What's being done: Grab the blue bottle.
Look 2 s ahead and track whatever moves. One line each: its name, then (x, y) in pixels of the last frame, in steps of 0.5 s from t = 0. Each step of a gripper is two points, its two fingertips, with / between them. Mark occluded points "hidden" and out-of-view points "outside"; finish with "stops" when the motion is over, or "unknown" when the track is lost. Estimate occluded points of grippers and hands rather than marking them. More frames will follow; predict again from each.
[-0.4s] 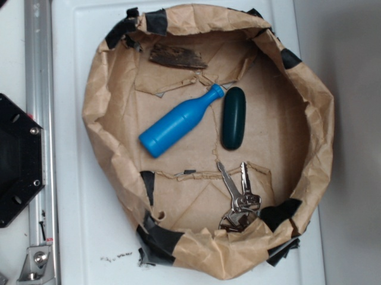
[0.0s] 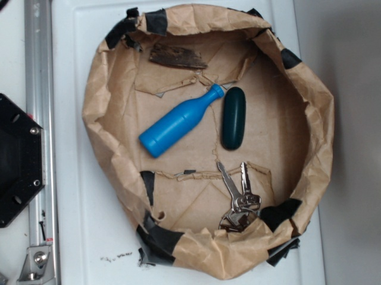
blue plastic bottle: (180, 122) (180, 122) (180, 122) (182, 123) (190, 120)
robot's right gripper: outside (136, 110)/(162, 176) (174, 73)/(198, 119) (195, 88)/(208, 133) (202, 81)/(209, 132)

